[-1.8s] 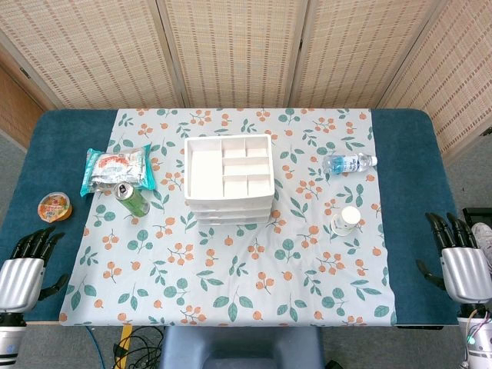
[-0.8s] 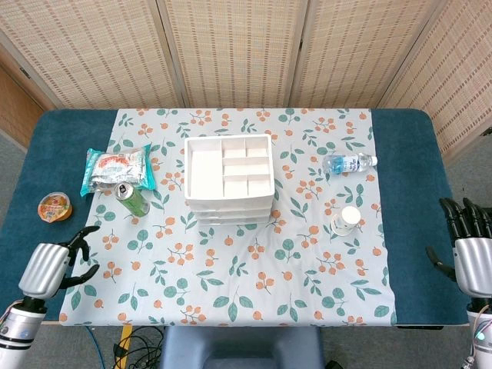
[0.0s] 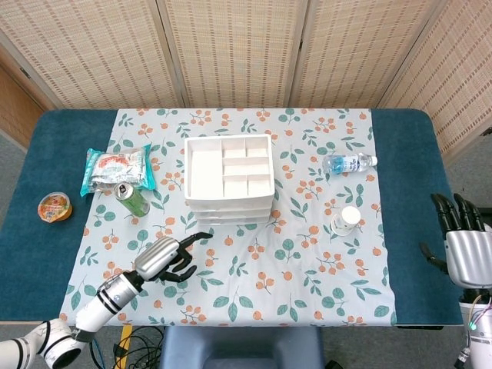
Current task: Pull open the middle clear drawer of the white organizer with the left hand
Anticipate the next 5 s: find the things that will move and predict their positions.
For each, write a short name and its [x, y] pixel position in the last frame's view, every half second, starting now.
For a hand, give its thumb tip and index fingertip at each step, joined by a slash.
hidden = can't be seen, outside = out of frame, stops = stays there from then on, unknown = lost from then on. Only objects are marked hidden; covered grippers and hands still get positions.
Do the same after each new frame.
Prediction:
clear plastic drawer: [231, 186] [231, 186] [231, 186] [231, 186] [231, 186] [231, 186] [231, 186] [231, 188] [232, 190] [232, 194] [232, 196]
left robot hand: [196, 267]/[213, 235] [216, 258]/[229, 225] [229, 249]/[238, 216] [232, 242]/[239, 210] [234, 239]/[241, 208] [238, 240]/[243, 207] [241, 238]/[244, 207] [241, 239]/[246, 210] [241, 240]/[246, 213] [239, 244]/[246, 217] [239, 247]/[246, 220]
right robot hand: [421, 244]/[432, 194] [420, 251]/[430, 202] [425, 256]/[437, 208] [432, 258]/[445, 210] [436, 258]/[450, 210] [440, 260]/[454, 211] stops

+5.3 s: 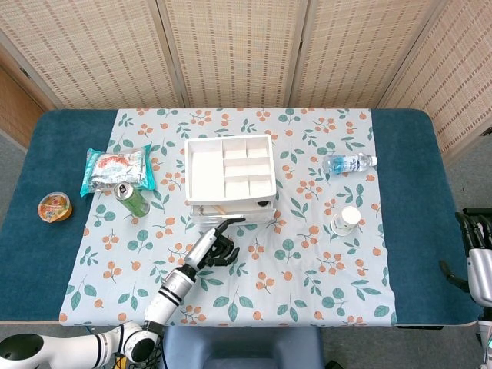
clear plastic drawer: [232, 196] [232, 196] [232, 196] [231, 196] [232, 197] [232, 197] [231, 200] [232, 208] [233, 217] [234, 224] [234, 225]
short wooden pencil: [215, 205] [215, 205] [215, 205] [214, 205] [214, 205] [214, 205] [213, 208] [213, 218] [214, 228] [216, 237] [216, 237]
left robot hand: [238, 248]/[245, 220] [235, 251]/[242, 220] [227, 257]/[235, 225] [210, 247]/[222, 217] [198, 245]/[213, 215] [197, 241]/[213, 214] [197, 240]/[213, 218] [197, 246]/[212, 229] [197, 257]/[213, 240] [198, 266]/[215, 251] [197, 266]/[218, 241]

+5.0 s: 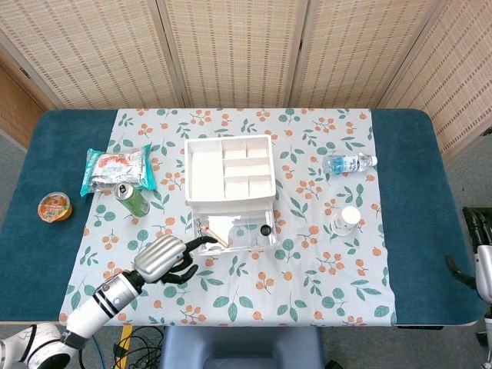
left robot hand: [197, 266]/[218, 241] [193, 241]/[204, 232] [210, 239]/[223, 229] [217, 239]/[232, 230] [220, 240]/[234, 233] [223, 240]/[237, 233] [225, 239]/[239, 233] [226, 238]/[240, 231] [226, 238]/[238, 231] [225, 238]/[235, 232] [225, 238]/[233, 232]
right robot hand: [447, 256]/[464, 208] [458, 239]/[478, 188] [450, 240]/[469, 188] [453, 242]/[470, 191] [455, 244]/[474, 194] [458, 245]/[478, 194] [461, 246]/[482, 195] [463, 246]/[484, 195] stops

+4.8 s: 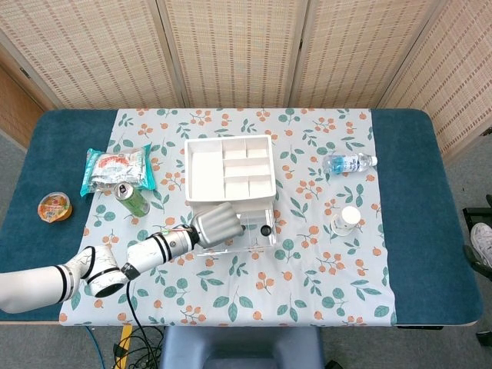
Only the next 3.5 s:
short wooden pencil: hidden hidden hidden [181, 224] [162, 241] [161, 257] [171, 252] [173, 250]
left robot hand: [225, 238]/[234, 232] [224, 238]/[232, 232] [218, 234]/[231, 228] [187, 233]/[199, 223] [164, 248]/[173, 237] [163, 264]/[173, 254] [161, 261]/[170, 251] [114, 239]/[120, 224]
right robot hand: [465, 245]/[487, 195] [466, 246]/[488, 196] [463, 246]/[484, 195] [458, 245]/[479, 193] [453, 243]/[472, 192] [454, 243]/[474, 193] [456, 244]/[476, 193] [450, 248]/[467, 197]

